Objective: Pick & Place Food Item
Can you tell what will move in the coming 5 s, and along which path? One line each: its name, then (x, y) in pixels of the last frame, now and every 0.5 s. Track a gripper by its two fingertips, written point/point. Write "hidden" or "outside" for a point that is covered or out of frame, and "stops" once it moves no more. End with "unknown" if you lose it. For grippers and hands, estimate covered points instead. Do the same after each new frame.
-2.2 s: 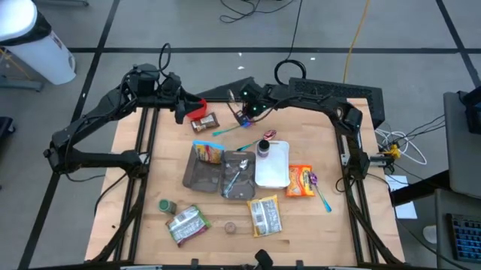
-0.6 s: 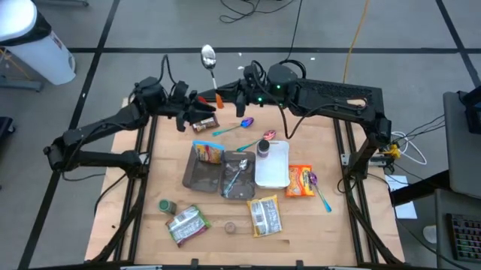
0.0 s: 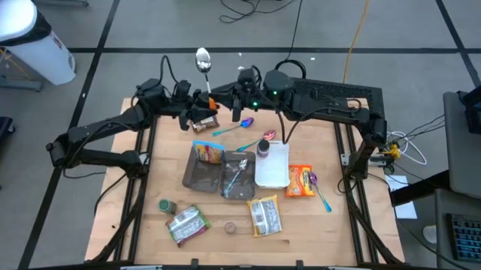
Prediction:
metal spoon with orange handle: (207, 81) (207, 83) (208, 83) (208, 84) (209, 86) (210, 89) (213, 93) stops
robot's left gripper: (220, 107)/(217, 113) (223, 112)/(220, 117) (222, 113)/(222, 114) (222, 114)/(222, 115) (222, 116)/(222, 116) (222, 118)/(222, 118) (222, 127)/(222, 127) (223, 128)/(223, 128) (223, 128)/(223, 128) (224, 126)/(223, 128) (224, 121)/(222, 126)
robot's right gripper: (210, 94)/(210, 94) (210, 96)/(210, 96) (210, 96)/(210, 96) (210, 99)/(210, 99) (210, 101)/(210, 100) (210, 99)/(210, 95) (220, 73)/(219, 69) (220, 73)/(219, 71) (219, 76)/(218, 75) stops

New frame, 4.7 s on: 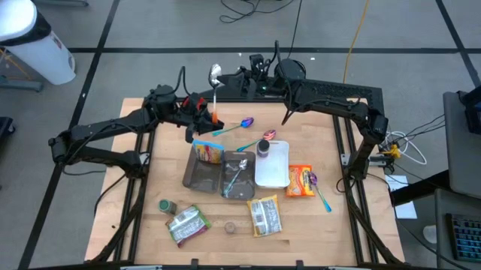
metal spoon with orange handle: (215, 95) (215, 91) (215, 86) (215, 83) (215, 82) (215, 79) (216, 73) (215, 68) stops
robot's left gripper: (224, 125)/(223, 128) (223, 114)/(221, 120) (221, 101)/(222, 108) (217, 94)/(223, 102) (209, 86)/(216, 95) (215, 89)/(220, 97) (209, 80)/(215, 87) (205, 73)/(211, 80) (203, 73)/(206, 76) (201, 72)/(201, 72) (201, 72)/(201, 72)
robot's right gripper: (218, 76)/(218, 76) (219, 77)/(219, 77) (218, 75)/(218, 75) (220, 69)/(220, 69) (221, 67)/(221, 67) (224, 62)/(224, 62) (225, 58)/(225, 58) stops

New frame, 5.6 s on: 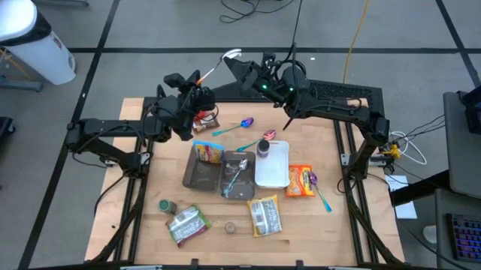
robot's left gripper: (202, 72)/(202, 72) (200, 66)/(200, 66) (200, 66)/(200, 66) (202, 67)/(202, 67) (203, 67)/(204, 69) (205, 70)/(210, 78) (197, 64)/(204, 72) stops

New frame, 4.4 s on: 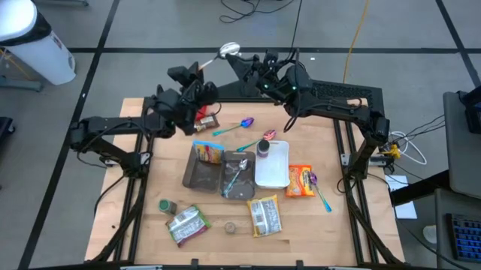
metal spoon with orange handle: (212, 61) (211, 59) (210, 58) (211, 58) (213, 58) (212, 59) (201, 51) (185, 38) (178, 34) (186, 44) (190, 57)
robot's left gripper: (198, 61)/(202, 65) (198, 62)/(202, 66) (199, 63)/(199, 63) (199, 63)/(199, 63) (198, 59)/(198, 60) (196, 59)/(196, 59) (186, 51)/(187, 51) (163, 37)/(164, 38) (178, 45)/(179, 45) (183, 52)/(184, 52) (192, 75)/(193, 75)
robot's right gripper: (228, 54)/(228, 54) (228, 53)/(228, 53) (228, 53)/(228, 53) (228, 54)/(228, 53) (228, 54)/(229, 52) (226, 58)/(227, 55) (226, 59)/(226, 56) (224, 64)/(224, 60) (223, 64)/(224, 60) (222, 71)/(222, 67) (221, 84)/(220, 80)

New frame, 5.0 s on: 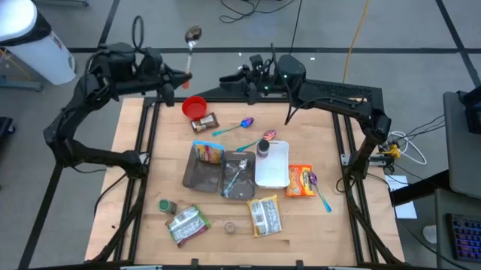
metal spoon with orange handle: (190, 57) (211, 85) (228, 122) (235, 129) (241, 135) (247, 141) (249, 142) (250, 141) (251, 139) (252, 137) (252, 134)
robot's left gripper: (192, 75)/(193, 75) (211, 105)/(211, 105) (224, 141)/(224, 141) (241, 154)/(241, 154) (246, 155)/(246, 155) (246, 158)/(246, 158) (248, 159)/(248, 159) (250, 159)/(250, 159) (251, 158)/(251, 158) (252, 144)/(253, 145) (250, 139)/(252, 140)
robot's right gripper: (221, 84)/(220, 80) (239, 86)/(240, 80) (259, 110)/(261, 106) (263, 119)/(262, 114) (263, 122)/(262, 118) (263, 121)/(262, 117) (262, 118)/(261, 115) (261, 121)/(260, 119) (260, 118)/(260, 118) stops

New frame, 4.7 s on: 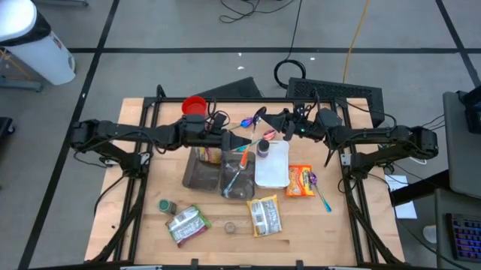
metal spoon with orange handle: (252, 137) (252, 133) (252, 127) (252, 124) (251, 123) (250, 120) (250, 120) (239, 120) (224, 125) (229, 141) (234, 159)
robot's left gripper: (251, 141)/(252, 142) (250, 138)/(252, 140) (251, 128)/(256, 132) (252, 118)/(258, 125) (251, 117)/(256, 122) (253, 119)/(253, 120) (254, 122)/(254, 122) (243, 117)/(243, 117) (217, 112)/(217, 112) (219, 128)/(219, 129) (238, 160)/(239, 160)
robot's right gripper: (261, 115)/(261, 115) (261, 114)/(261, 114) (263, 109)/(263, 109) (264, 107)/(264, 107) (265, 106)/(265, 106) (265, 105)/(265, 105) (264, 106)/(264, 106) (265, 108)/(265, 105) (270, 108)/(269, 105) (274, 111)/(274, 108) (274, 111)/(273, 109)

